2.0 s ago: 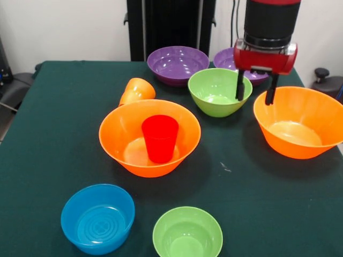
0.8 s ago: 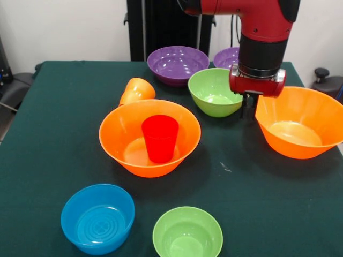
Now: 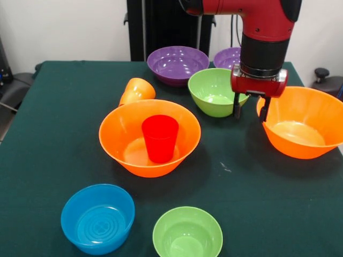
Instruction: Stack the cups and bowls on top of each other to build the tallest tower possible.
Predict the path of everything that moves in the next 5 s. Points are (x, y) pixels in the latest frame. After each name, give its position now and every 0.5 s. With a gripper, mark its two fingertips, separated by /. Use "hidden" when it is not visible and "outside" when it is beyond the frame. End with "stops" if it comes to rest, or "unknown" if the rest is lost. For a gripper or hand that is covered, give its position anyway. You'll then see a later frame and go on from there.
large orange bowl: (304, 122) (304, 122) (304, 122) (304, 122) (304, 122) (304, 122) (306, 125) (307, 125) (305, 114) (299, 99) (283, 93)
gripper: (259, 122)/(240, 119) (260, 123)/(241, 120) (268, 122)/(248, 119) (274, 118)/(255, 116) (273, 125)/(254, 123) (265, 132)/(254, 131) (266, 131)/(261, 131) (267, 129)/(263, 129) (265, 113)/(265, 113) (257, 91)/(257, 91) (241, 87)/(241, 87)

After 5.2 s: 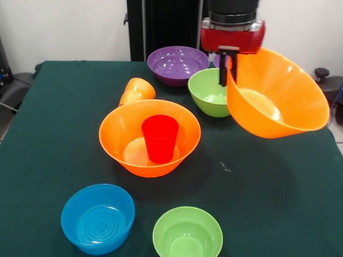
large orange bowl: (277, 93) (228, 81) (205, 56) (184, 48) (169, 44) (175, 43) (185, 48) (188, 59) (188, 68) (185, 73) (183, 75)
gripper: (231, 87)/(231, 87) (190, 75)/(190, 75) (169, 49)/(169, 49) (150, 43)/(150, 43) (134, 41)/(134, 41) (137, 41)/(137, 41) (148, 47)/(148, 47) (152, 59)/(152, 59) (150, 69)/(150, 69) (147, 75)/(147, 75) (145, 78)/(145, 78)

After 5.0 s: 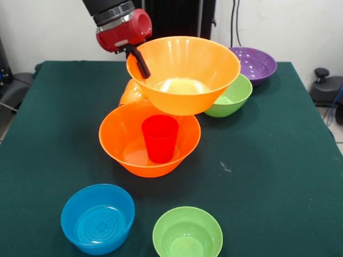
large orange bowl: (183, 75) (179, 78) (172, 82) (168, 83) (168, 84) (164, 87) (160, 85) (161, 88) (160, 94) (159, 99) (161, 111)
gripper: (145, 78)/(145, 78) (141, 81)/(141, 81) (134, 86)/(134, 86) (131, 86)/(131, 86) (130, 88)/(130, 88) (126, 92)/(126, 92) (122, 90)/(122, 90) (121, 92)/(121, 92) (122, 99)/(122, 99) (119, 105)/(118, 106) (123, 105)/(107, 110)

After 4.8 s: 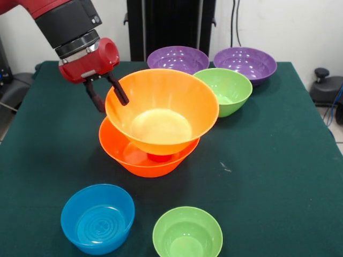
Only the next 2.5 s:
gripper: (124, 105)/(108, 110) (123, 105)/(107, 110) (120, 103)/(103, 109) (95, 81)/(77, 86) (83, 60)/(64, 66) (82, 74)/(61, 78)

